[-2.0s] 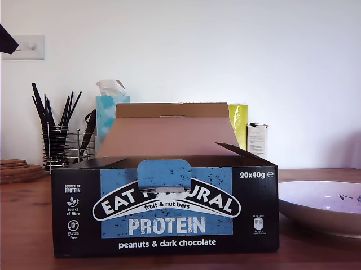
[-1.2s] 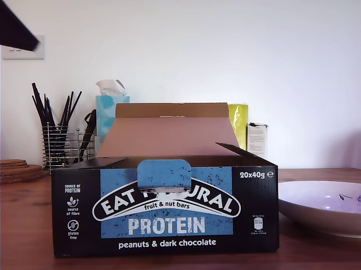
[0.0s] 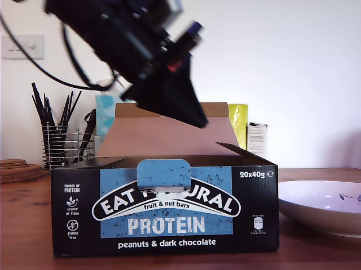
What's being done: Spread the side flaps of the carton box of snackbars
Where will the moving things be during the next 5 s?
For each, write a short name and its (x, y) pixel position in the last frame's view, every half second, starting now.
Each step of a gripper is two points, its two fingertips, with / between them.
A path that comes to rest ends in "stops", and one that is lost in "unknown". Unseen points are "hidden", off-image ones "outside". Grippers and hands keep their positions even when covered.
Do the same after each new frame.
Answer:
robot's left gripper: (207, 125)/(207, 125) (222, 165)/(223, 165) (255, 146)/(255, 146) (280, 128)/(280, 127) (295, 149)/(296, 149) (314, 167)/(314, 167) (307, 173)/(308, 173) (304, 151)/(305, 151) (239, 114)/(239, 114) (156, 123)/(156, 123) (107, 136)/(140, 135)

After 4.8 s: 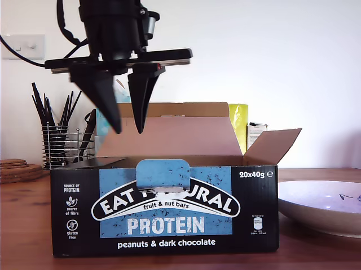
robot's left gripper: (120, 134)/(139, 133) (73, 138)/(119, 140) (72, 156)/(120, 161) (70, 162)/(117, 169) (66, 158)/(112, 167) (67, 136)/(111, 146) (86, 141)/(131, 146) (74, 155)/(118, 164) (67, 162)/(109, 175) (62, 148)/(104, 162) (47, 132)/(88, 146)

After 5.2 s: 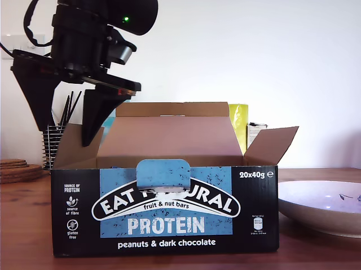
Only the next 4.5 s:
robot's left gripper: (40, 132)/(82, 147) (28, 132)/(69, 146) (22, 137)/(63, 150) (19, 161)/(61, 172) (18, 171)/(60, 182) (25, 101)/(67, 102) (48, 32)/(50, 32) outside (9, 12)/(9, 11) outside

